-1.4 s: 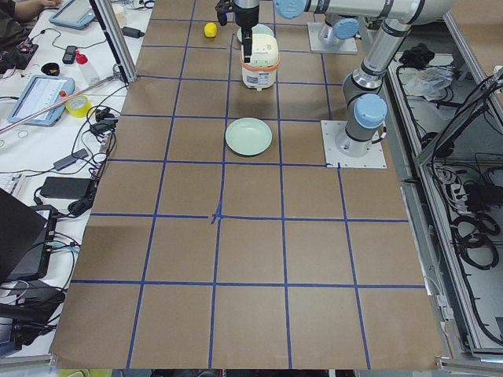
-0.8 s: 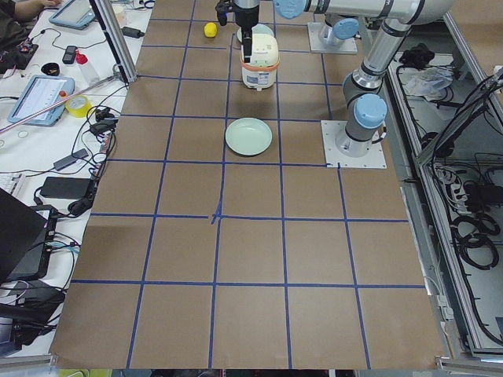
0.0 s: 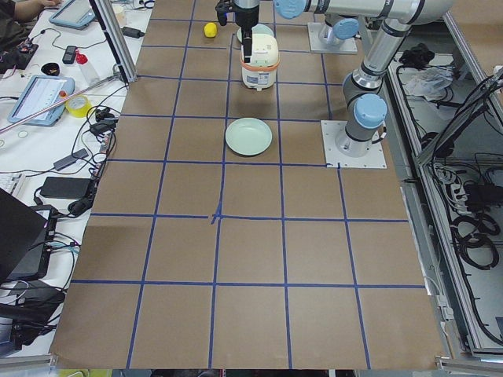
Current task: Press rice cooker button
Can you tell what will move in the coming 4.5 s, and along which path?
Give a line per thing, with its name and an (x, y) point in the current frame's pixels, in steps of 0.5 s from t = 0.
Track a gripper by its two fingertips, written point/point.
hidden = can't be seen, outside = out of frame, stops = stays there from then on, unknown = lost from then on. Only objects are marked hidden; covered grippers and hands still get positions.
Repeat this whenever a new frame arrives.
white rice cooker lid: (260, 50) (260, 50) (260, 50) (260, 50) (260, 50) (260, 50) (261, 48) (262, 46) (263, 43) (265, 41)
right gripper: (248, 21)/(248, 20) (250, 22)/(250, 20) (255, 26)/(255, 25) (259, 31)/(259, 29) (261, 35)/(261, 33) (261, 37)/(261, 35) (259, 36)/(259, 35) (256, 34)/(256, 32) (252, 29)/(252, 28) (249, 25)/(249, 23)

